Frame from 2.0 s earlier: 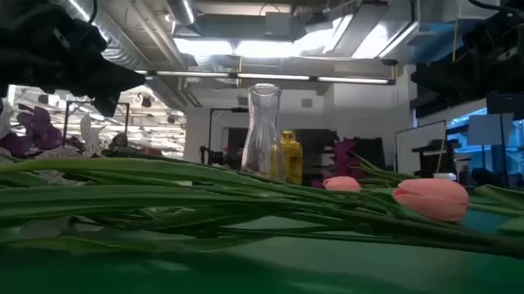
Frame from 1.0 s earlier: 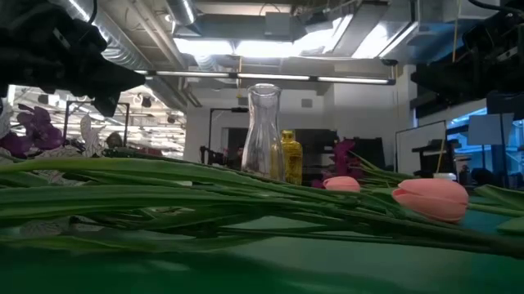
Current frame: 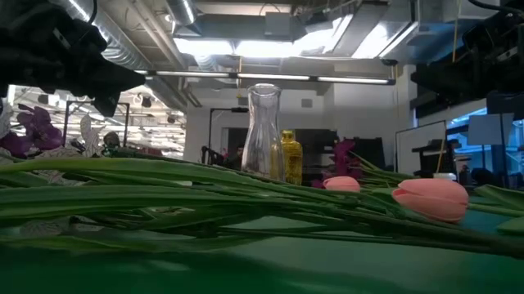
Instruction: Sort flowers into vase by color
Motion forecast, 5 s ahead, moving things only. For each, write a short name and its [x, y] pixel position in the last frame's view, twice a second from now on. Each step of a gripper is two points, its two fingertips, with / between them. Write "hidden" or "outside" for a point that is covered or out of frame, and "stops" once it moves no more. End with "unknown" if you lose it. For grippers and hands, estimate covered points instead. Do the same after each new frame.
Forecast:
robot's right gripper: [414, 81]/[414, 81] [414, 81]/[414, 82] [414, 82]/[414, 82] [414, 81]/[414, 82] [414, 81]/[414, 81] [414, 82]/[414, 82] [414, 82]/[414, 82] [414, 81]/[414, 82] [413, 70]/[413, 70] outside [396, 15]/[396, 15]

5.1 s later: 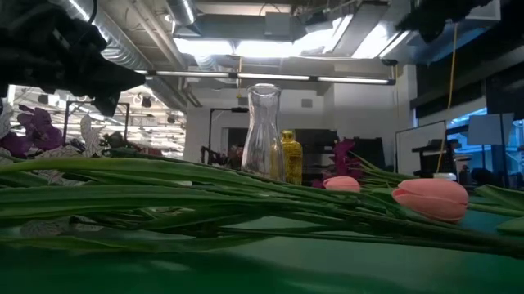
magenta flower bunch: [368, 170] [368, 170] [368, 170] [368, 170] [368, 170] [368, 169] [371, 115] [376, 47] [362, 12] [324, 10] [277, 16]
robot's right gripper: [396, 33]/[396, 33] [419, 120]/[414, 122] [432, 174]/[427, 173] [425, 178]/[422, 178] [431, 201]/[428, 198] [426, 198]/[426, 197] [389, 146]/[390, 146] [363, 31]/[363, 31] outside outside outside

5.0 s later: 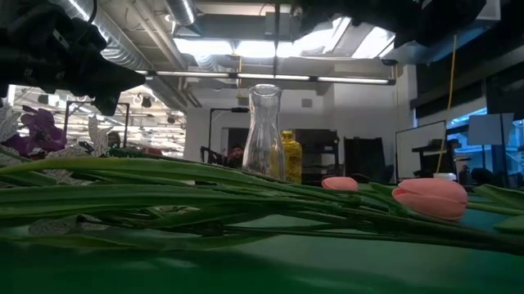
magenta flower bunch: [277, 16] [266, 27] [262, 37] [263, 45] [264, 52] [265, 59] stops
robot's left gripper: [143, 80]/[143, 80] [143, 80]/[143, 80] [143, 80]/[143, 80] [143, 80]/[143, 80] [145, 68]/[145, 68] [145, 58]/[145, 58] [138, 10]/[138, 10] outside [110, 81]/[110, 81] [58, 127]/[61, 126] [60, 167]/[67, 168]
robot's right gripper: outside outside [257, 28]/[256, 37] [273, 27]/[269, 44] [322, 69]/[319, 77] [361, 104]/[358, 108] [391, 125]/[387, 128] [389, 126]/[385, 127] stops

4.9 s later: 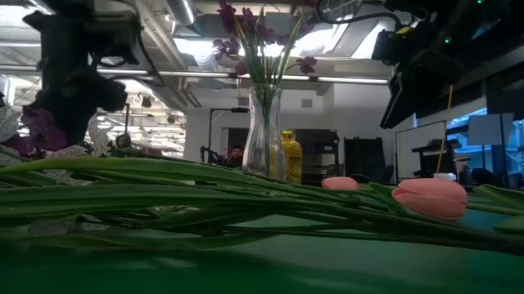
long-stemmed flower with green leaves: [94, 158] [94, 158] [94, 157] [131, 118] hidden hidden [270, 4] [268, 20] [269, 29] [267, 39] [266, 46]
robot's left gripper: [64, 163]/[71, 162] [57, 183]/[65, 184] [55, 191]/[60, 192] [112, 154]/[112, 154] [177, 4]/[177, 4] outside outside outside outside [271, 11]/[272, 10] [265, 35]/[265, 35]
robot's right gripper: [387, 125]/[383, 126] [383, 123]/[379, 124] [381, 122]/[377, 122] [379, 121]/[377, 121] [378, 88]/[378, 93] [373, 78]/[373, 84] [373, 77]/[373, 84] [373, 77]/[373, 84] [373, 77]/[373, 84] [372, 76]/[372, 83] [370, 71]/[369, 79]

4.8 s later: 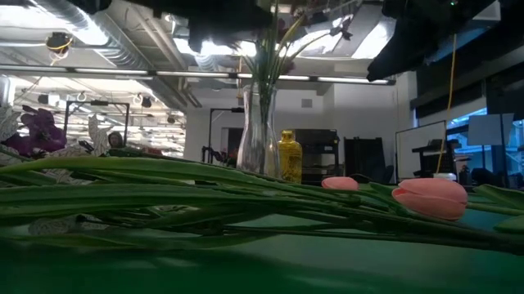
long-stemmed flower with green leaves: [267, 45] [265, 47] [263, 50] [261, 54] stops
clear glass vase: [259, 137] [249, 136] [242, 136] stops
pink tulip: [381, 189] [381, 189] [381, 189] [381, 189] [381, 189] [381, 189] [381, 189] [373, 156] [361, 99] [348, 43] [312, 29]
robot's left gripper: [270, 21]/[271, 20] [259, 49]/[260, 48] [266, 30]/[274, 19] outside [180, 2]/outside [154, 75]/[161, 66] [154, 75]/[161, 66] [155, 74]/[163, 65] stops
robot's right gripper: [370, 71]/[369, 79] [370, 71]/[369, 79] [370, 70]/[369, 79] [371, 72]/[370, 80] [396, 104]/[392, 110] [433, 191]/[422, 188] [438, 210]/[429, 206] [427, 189]/[425, 189] [391, 109]/[391, 109] [352, 14]/[352, 14] [310, 10]/[310, 10]

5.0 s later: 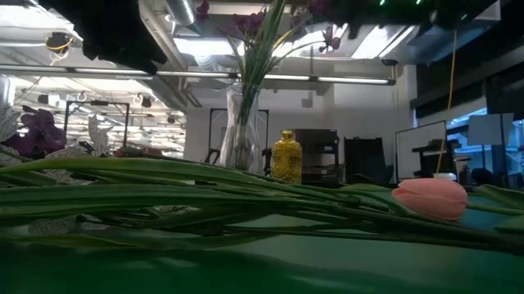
pink tulip: [312, 29] [294, 47] [292, 69] [291, 76] [290, 82] stops
robot's right gripper: [310, 10]/[310, 10] [295, 33]/[295, 33] [290, 59]/[290, 59] [285, 71]/[286, 77] [320, 63]/[321, 72] [430, 8]/[402, 47] outside outside outside outside outside

